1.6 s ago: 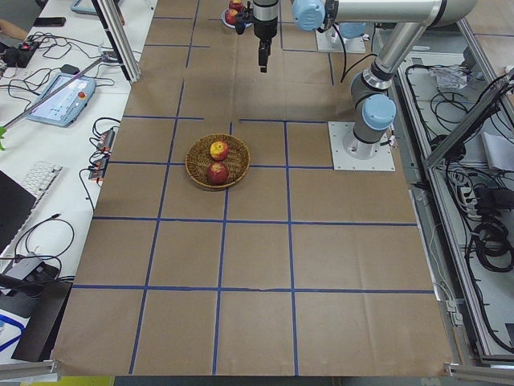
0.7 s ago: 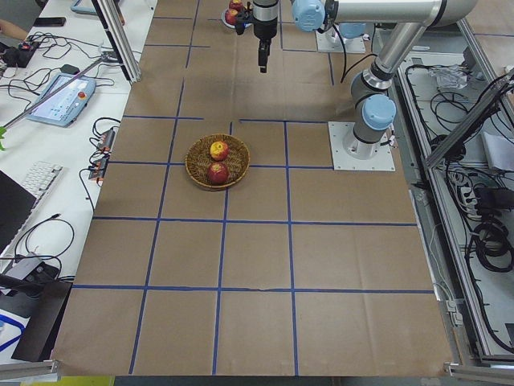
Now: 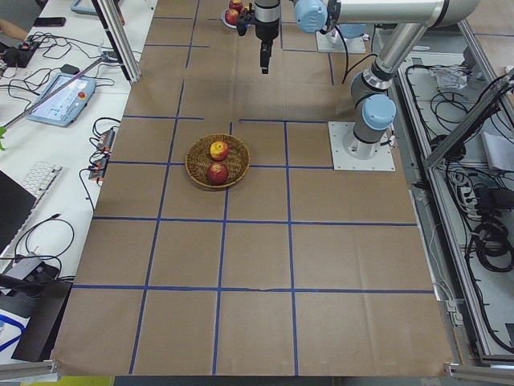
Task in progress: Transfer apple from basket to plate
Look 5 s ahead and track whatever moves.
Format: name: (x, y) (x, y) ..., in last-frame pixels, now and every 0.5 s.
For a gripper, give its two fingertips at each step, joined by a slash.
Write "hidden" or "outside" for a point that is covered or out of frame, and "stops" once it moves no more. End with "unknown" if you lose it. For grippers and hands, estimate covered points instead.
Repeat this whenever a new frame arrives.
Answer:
red-yellow apple: (219, 150) (219, 150) (219, 150) (219, 150) (219, 150) (219, 150) (219, 151) (218, 149) (218, 132) (222, 106) (226, 82)
robot's left gripper: (265, 74)/(268, 58) (264, 80)/(267, 64) (253, 100)/(258, 83) (230, 132)/(238, 116) (216, 150)/(224, 134) (216, 158)/(223, 141) (218, 161)/(224, 145) (217, 159)/(221, 148) (218, 141)/(221, 130) (225, 97)/(226, 89) (229, 80)/(229, 72)

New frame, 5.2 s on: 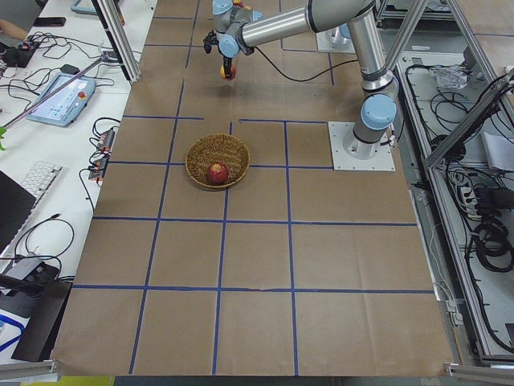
robot's left gripper: (229, 79)/(230, 71) (230, 79)/(231, 72) (231, 81)/(232, 72) (228, 75)/(230, 62) (227, 56)/(230, 42) (241, 50)/(245, 35) (248, 48)/(252, 33) stops
robot's right gripper: outside outside outside outside outside (246, 4)/outside (234, 35)/(237, 24) (226, 63)/(229, 51) (226, 77)/(229, 65) (230, 85)/(233, 72) (227, 84)/(229, 74)

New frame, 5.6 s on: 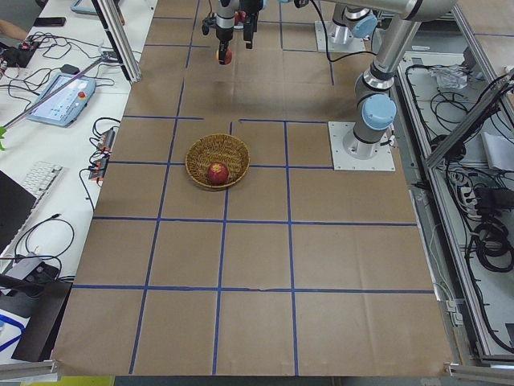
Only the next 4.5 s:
red-yellow apple: (224, 56) hidden hidden hidden (238, 2) stops
robot's right gripper: (223, 65)/(225, 57) (222, 29)/(223, 22) (232, 8)/(232, 1) (242, 7)/(241, 1) (241, 7)/(240, 1) (240, 8)/(239, 2) (239, 9)/(237, 0) (232, 1)/outside outside outside

